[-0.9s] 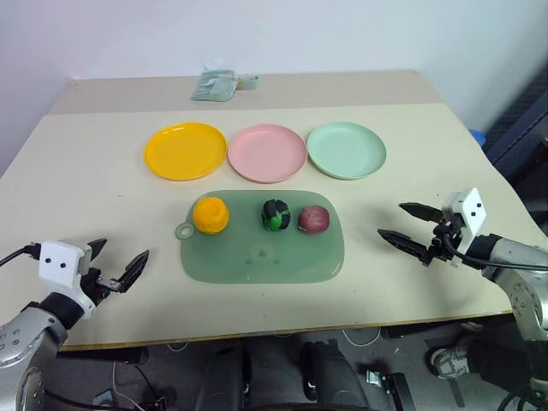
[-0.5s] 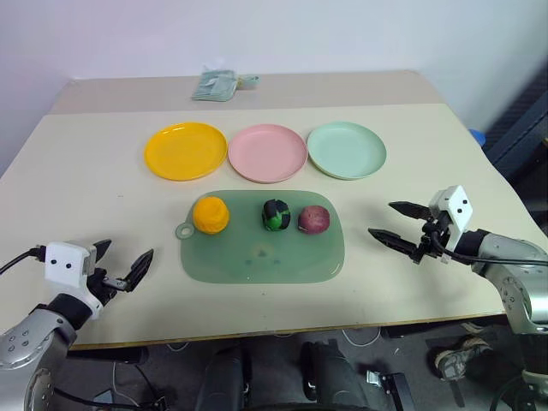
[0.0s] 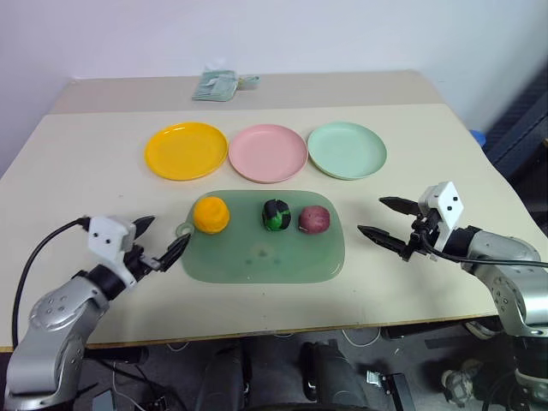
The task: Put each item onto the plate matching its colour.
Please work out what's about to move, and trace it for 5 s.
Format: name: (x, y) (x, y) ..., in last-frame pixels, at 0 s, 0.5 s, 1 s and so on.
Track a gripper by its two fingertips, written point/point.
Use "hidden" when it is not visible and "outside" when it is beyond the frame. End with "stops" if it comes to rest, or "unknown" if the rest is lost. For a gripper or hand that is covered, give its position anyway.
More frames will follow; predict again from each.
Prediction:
yellow bell pepper: (211, 215) (211, 215) (211, 214) (178, 152) (175, 145) (183, 155) stops
green and black ball: (276, 215) (276, 215) (276, 215) (276, 215) (276, 215) (276, 215) (276, 215) (276, 215) (276, 215) (308, 170) (333, 152)
left gripper: (155, 217)/(190, 233) (198, 194)/(228, 215) (201, 197)/(231, 216) (164, 144)/(196, 147) (155, 131)/(194, 130) (156, 132)/(202, 130) (215, 214)/(239, 243) (211, 226)/(235, 258) (211, 226)/(235, 258) (217, 222)/(242, 253) (230, 217)/(257, 249)
right gripper: (357, 226)/(378, 199) (315, 240)/(335, 205) (304, 247)/(326, 211) (289, 240)/(313, 205) (284, 233)/(310, 198) (282, 226)/(309, 191) (262, 225)/(286, 193) (261, 220)/(286, 193) (263, 215)/(278, 199) (294, 169)/(311, 155) (319, 151)/(336, 136)

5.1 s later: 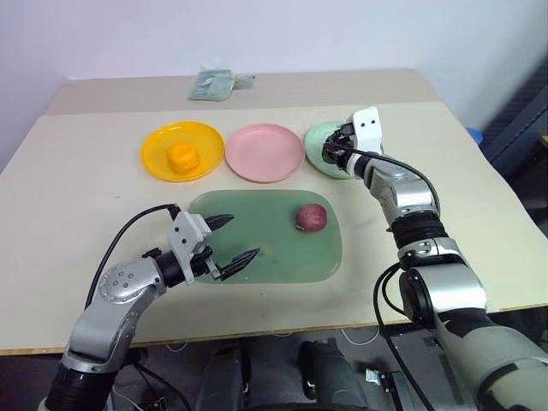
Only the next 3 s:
green and black ball: (337, 152) (341, 160) stops
reddish purple round fruit: (313, 219) (313, 219) (313, 219) (313, 219) (312, 215) (281, 162) (276, 162)
left gripper: (234, 216)/(260, 248) (233, 221)/(259, 253) (227, 227)/(250, 259) (224, 225)/(247, 259) (223, 224)/(247, 257) (192, 205)/(223, 230) (188, 208)/(221, 232)
right gripper: (323, 150)/(341, 134) (310, 157)/(336, 134) (296, 218)/(315, 186) (297, 228)/(315, 199) (300, 220)/(316, 199) (265, 163)/(285, 147) (259, 161)/(279, 146)

